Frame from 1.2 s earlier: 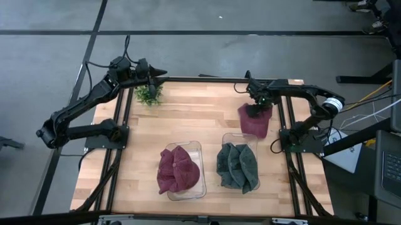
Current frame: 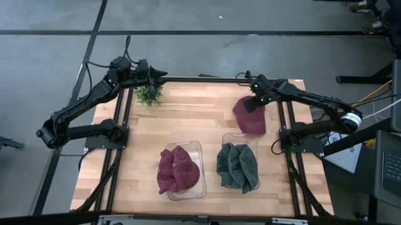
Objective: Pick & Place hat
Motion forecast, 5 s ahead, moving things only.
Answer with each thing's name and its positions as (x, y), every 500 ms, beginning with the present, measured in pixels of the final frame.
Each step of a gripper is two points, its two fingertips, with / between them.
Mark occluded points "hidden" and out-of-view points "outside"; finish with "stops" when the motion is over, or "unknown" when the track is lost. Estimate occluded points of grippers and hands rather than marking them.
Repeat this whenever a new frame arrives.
maroon cap: (250, 115) (244, 102) (231, 93) (216, 105) (204, 121) (199, 137) (199, 154) (190, 167) (190, 171) (187, 174) (188, 174)
robot's left gripper: (168, 74)/(170, 79) (169, 77)/(170, 82) (171, 83)/(171, 88) (174, 92)/(172, 98) (175, 97)/(173, 102) (174, 104)/(172, 109) (172, 107)/(170, 112) (171, 118)/(170, 124) (170, 123)/(169, 129) stops
robot's right gripper: (254, 102)/(254, 102) (248, 92)/(248, 91) (236, 80)/(237, 80) (223, 89)/(223, 88) (208, 112)/(208, 112) (202, 126)/(202, 125) (202, 143)/(202, 142) (191, 160)/(191, 160) (188, 166)/(187, 166) (193, 173)/(192, 172) (198, 174)/(198, 173)

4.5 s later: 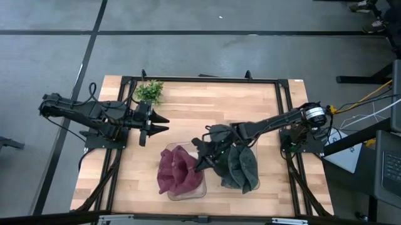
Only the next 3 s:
robot's left gripper: (170, 122)/(170, 128) (170, 123)/(169, 129) (169, 126)/(168, 132) (169, 128)/(168, 135) (166, 129)/(165, 136) (157, 135)/(155, 142) (161, 145)/(159, 151)
robot's right gripper: (193, 173)/(192, 172) (198, 174)/(198, 173) (194, 169)/(194, 168) (198, 174)/(195, 169) (212, 165)/(209, 158) (244, 150)/(241, 143) (263, 147)/(259, 140)

